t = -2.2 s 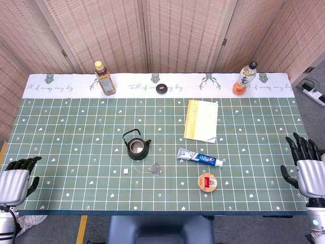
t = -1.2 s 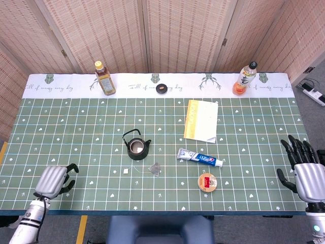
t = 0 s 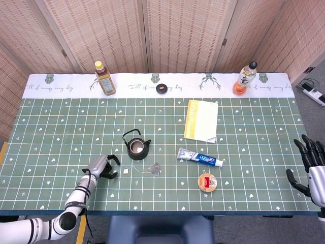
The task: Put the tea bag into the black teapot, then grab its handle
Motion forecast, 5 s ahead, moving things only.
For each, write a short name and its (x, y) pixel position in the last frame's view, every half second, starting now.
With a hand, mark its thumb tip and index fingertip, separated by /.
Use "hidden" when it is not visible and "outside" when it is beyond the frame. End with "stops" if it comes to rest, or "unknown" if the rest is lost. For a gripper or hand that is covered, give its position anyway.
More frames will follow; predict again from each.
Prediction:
gray tea bag: (155, 169) (155, 169) (155, 169) (155, 169) (155, 169) (151, 168) (150, 167) (137, 159) (141, 135) (132, 146) (135, 146)
left robot hand: (117, 173)/(120, 165) (123, 175)/(125, 167) (126, 176)/(128, 169) (126, 176)/(126, 172) (123, 173)/(123, 171) (121, 164)/(121, 162) (129, 156)/(131, 152) (134, 139)/(136, 137) (133, 127)/(135, 125) (129, 130)/(132, 128) (129, 133)/(131, 132)
right robot hand: (288, 170)/(295, 140) (291, 171)/(299, 141) (296, 172)/(305, 142) (297, 172)/(306, 142) (296, 172)/(306, 142) (292, 173)/(301, 143) (290, 174)/(298, 144) (294, 173)/(302, 143) (296, 172)/(305, 142) (298, 171)/(308, 141) (299, 171)/(310, 141)

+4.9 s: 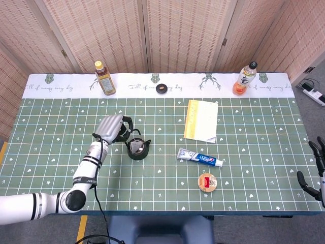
left robot hand: (129, 132)/(132, 131) (125, 137)/(127, 136) (119, 156)/(121, 155) (115, 157)/(117, 146) (117, 159)/(119, 130) (130, 165)/(135, 140) (130, 166)/(135, 143) (128, 167)/(135, 146) (130, 169)/(136, 148) (132, 169)/(138, 149) (131, 164)/(138, 145)

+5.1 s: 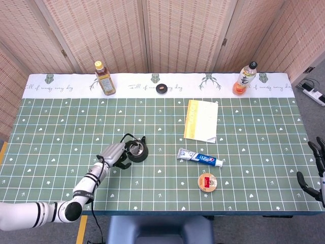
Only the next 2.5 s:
left robot hand: (131, 163)/(138, 144) (128, 164)/(135, 145) (128, 166)/(134, 148) (128, 164)/(134, 142) (87, 160)/(88, 131) (32, 168)/(25, 137)
right robot hand: (299, 172)/(309, 141) (299, 171)/(309, 141) (299, 171)/(309, 141) (298, 171)/(308, 141) (292, 170)/(300, 141) (285, 169)/(290, 140)

